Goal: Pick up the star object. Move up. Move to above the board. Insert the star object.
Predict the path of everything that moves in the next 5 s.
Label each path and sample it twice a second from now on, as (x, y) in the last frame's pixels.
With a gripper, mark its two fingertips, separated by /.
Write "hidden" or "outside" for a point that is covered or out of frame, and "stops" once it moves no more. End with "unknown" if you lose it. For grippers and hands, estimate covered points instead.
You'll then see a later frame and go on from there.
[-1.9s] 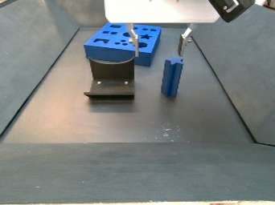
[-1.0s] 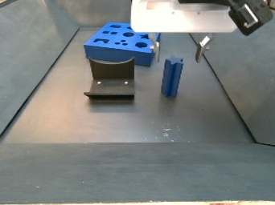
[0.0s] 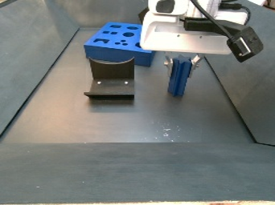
blue star peg: (180, 76) (178, 74) (177, 71) (179, 60) (184, 38) (189, 15) (191, 4) hidden hidden hidden hidden
gripper: (171, 74)/(185, 75) (171, 74)/(185, 75) (169, 70)/(183, 71) (171, 59)/(186, 60) (174, 37)/(191, 38) (179, 9)/(198, 10) outside outside outside outside outside

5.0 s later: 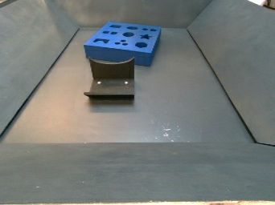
blue star peg: hidden hidden (150, 3) (148, 7) (144, 15) (145, 20) (146, 22) stops
gripper: outside outside outside (141, 2)/(152, 4) (137, 15)/(148, 16) (139, 18)/(150, 19) (139, 19)/(150, 20) stops

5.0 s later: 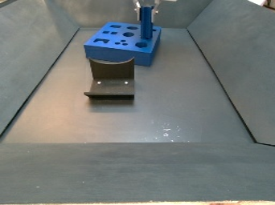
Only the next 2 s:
blue star peg: (147, 23) (147, 23) (147, 26) (147, 29) (147, 33)
gripper: (141, 20)/(151, 21) (141, 20)/(151, 21) (143, 19)/(153, 21) (142, 23)/(152, 25) (142, 31)/(151, 33)

